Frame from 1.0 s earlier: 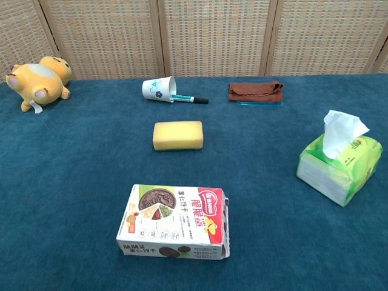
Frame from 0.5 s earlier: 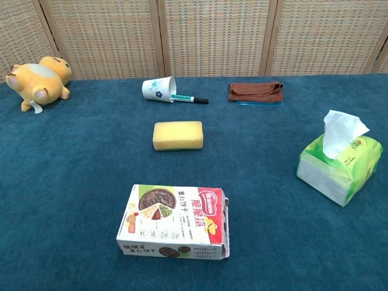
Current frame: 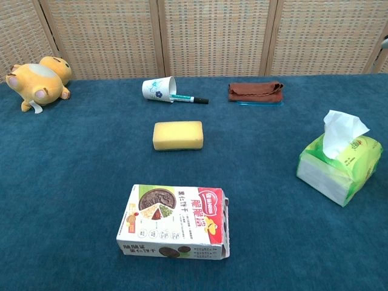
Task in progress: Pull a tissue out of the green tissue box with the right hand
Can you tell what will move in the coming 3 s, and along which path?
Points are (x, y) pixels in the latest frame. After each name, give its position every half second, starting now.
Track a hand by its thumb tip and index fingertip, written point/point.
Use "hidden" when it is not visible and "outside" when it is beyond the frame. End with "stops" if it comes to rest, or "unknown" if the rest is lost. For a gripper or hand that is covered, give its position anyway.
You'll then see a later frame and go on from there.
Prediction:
white tissue: (341, 132) (341, 132) (339, 125) (319, 98) (267, 56) (226, 126) (231, 138)
five-fingered robot hand: (387, 94)/(382, 46) (356, 135)/(312, 95) (328, 113)/(316, 106) (301, 75)/(293, 69) (247, 20)/(241, 13) (215, 116)/(203, 107) (226, 119)/(184, 62)

